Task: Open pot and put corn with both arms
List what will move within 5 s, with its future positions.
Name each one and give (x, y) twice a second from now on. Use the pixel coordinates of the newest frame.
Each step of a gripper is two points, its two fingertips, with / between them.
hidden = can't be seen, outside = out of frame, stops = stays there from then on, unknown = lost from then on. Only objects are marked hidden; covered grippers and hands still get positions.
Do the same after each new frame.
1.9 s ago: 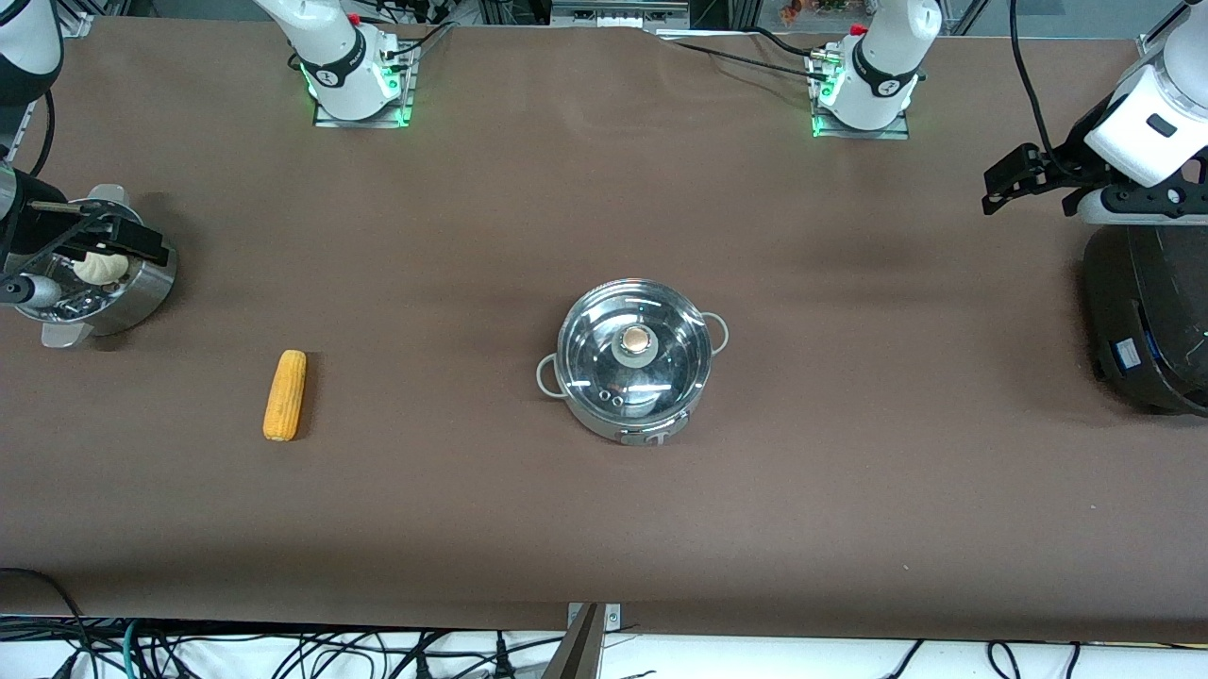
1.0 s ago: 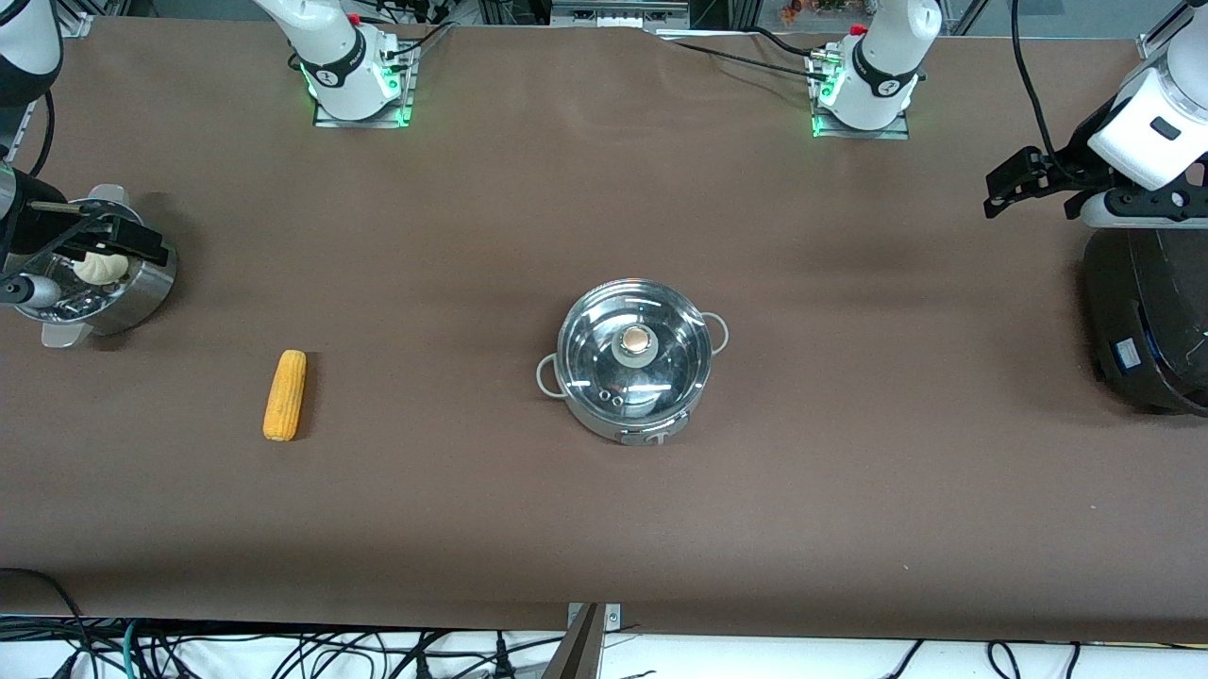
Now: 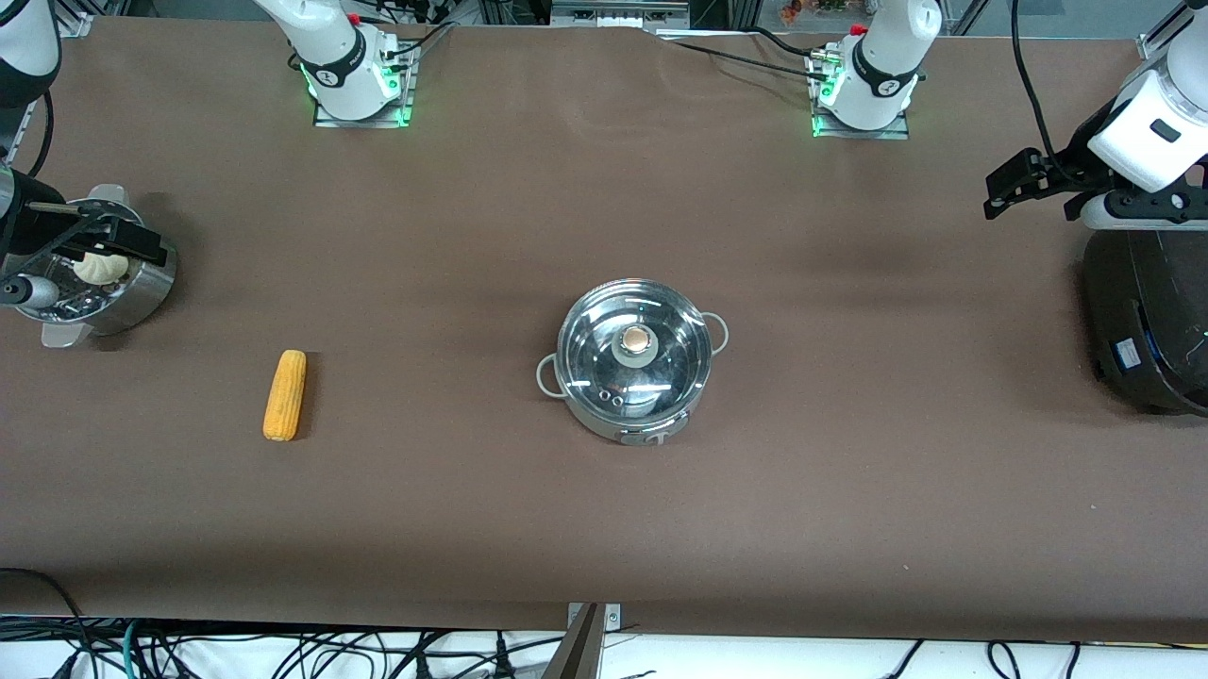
yellow corn cob: (285, 394) (285, 394) (285, 394) (285, 394) (285, 394) (285, 394) (287, 394) (288, 395) (285, 395) (259, 390) (221, 380)
robot's left gripper: (989, 211)/(1064, 212) (986, 204)/(1061, 205) (955, 210)/(1026, 214) (823, 219)/(891, 239) (705, 278)/(761, 304) (639, 298)/(695, 321) (609, 331)/(665, 343) (596, 327)/(651, 340) (602, 333)/(658, 346) (604, 334)/(657, 347) (618, 342)/(647, 349)
robot's right gripper: (86, 254)/(159, 259) (84, 254)/(158, 259) (95, 276)/(166, 281) (163, 349)/(225, 351) (218, 387)/(272, 388) (250, 391)/(300, 392) (260, 395)/(309, 395) (273, 398)/(307, 398) (276, 398)/(300, 398) (253, 398)/(278, 398) (211, 384)/(238, 382)

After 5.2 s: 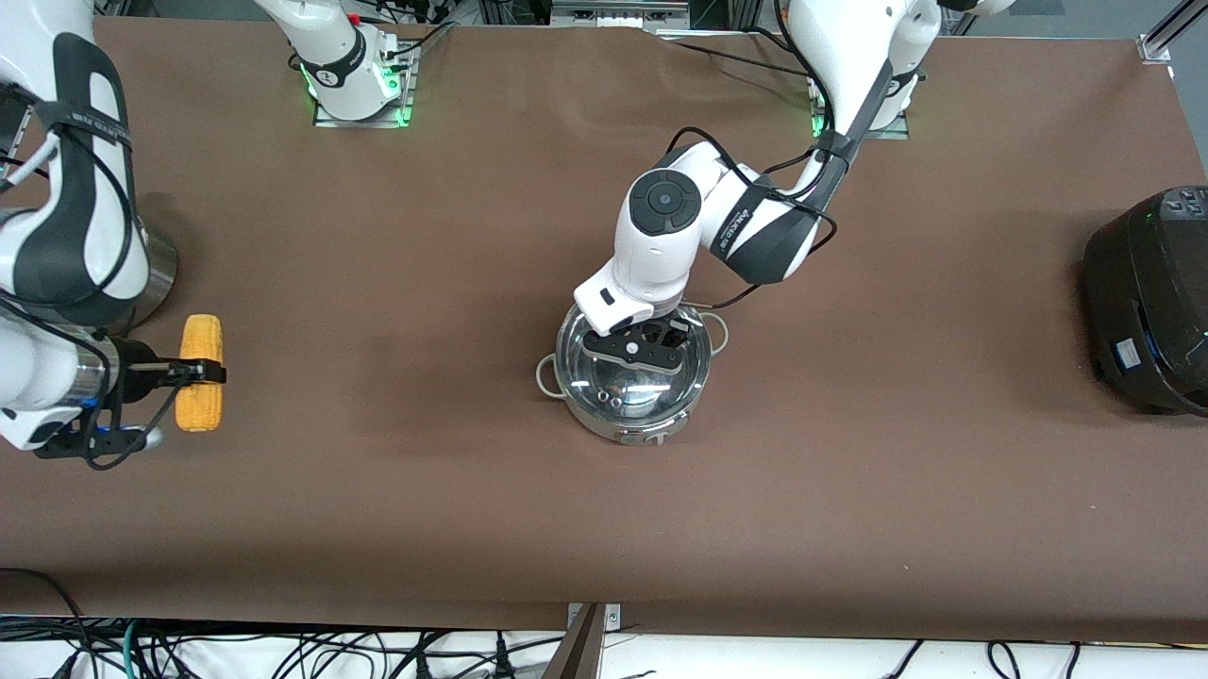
yellow corn cob: (200, 373) (275, 362) (350, 351) (448, 359) (547, 368) (619, 372) (629, 368) (639, 364) stops
glass pot lid with knob: (634, 351) (699, 323) (764, 295) (807, 322) (850, 350) (879, 369) stops
robot's left gripper: (618, 342)/(648, 349) (632, 314)/(664, 319) (749, 287)/(786, 290) (877, 318)/(913, 328) (881, 358)/(909, 371) (880, 356)/(904, 370) (872, 349)/(906, 370) (884, 341)/(932, 368) (913, 290)/(973, 313) (971, 233)/(1046, 252) (995, 222)/(1073, 227)
robot's right gripper: (192, 376)/(221, 375) (189, 358)/(211, 355) (340, 357)/(363, 355) (527, 360)/(549, 355) (588, 378)/(608, 375) (610, 377)/(629, 375) (620, 378)/(641, 376) (606, 373)/(658, 368) (508, 374)/(567, 367) (292, 337)/(358, 337) (138, 298)/(209, 302)

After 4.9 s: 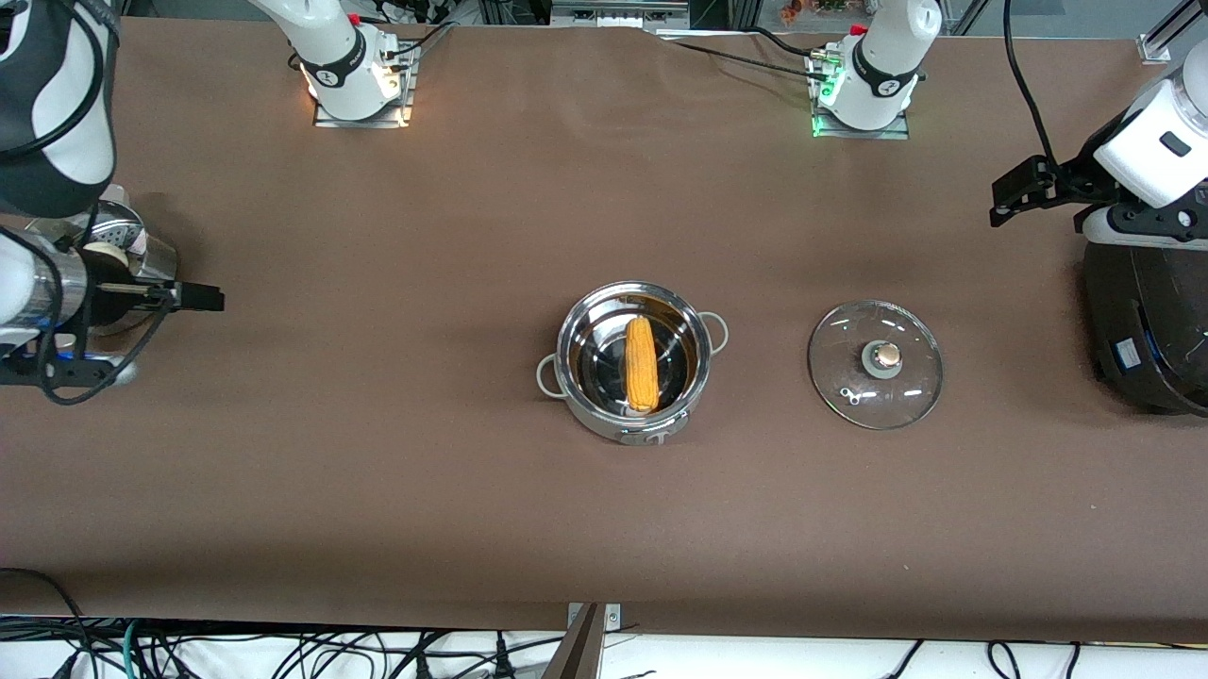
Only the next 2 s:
robot's right gripper: (148, 299)/(218, 302) (95, 283)/(168, 290) (53, 212)/(126, 220) (87, 222)/(160, 228) (89, 236)/(163, 242)

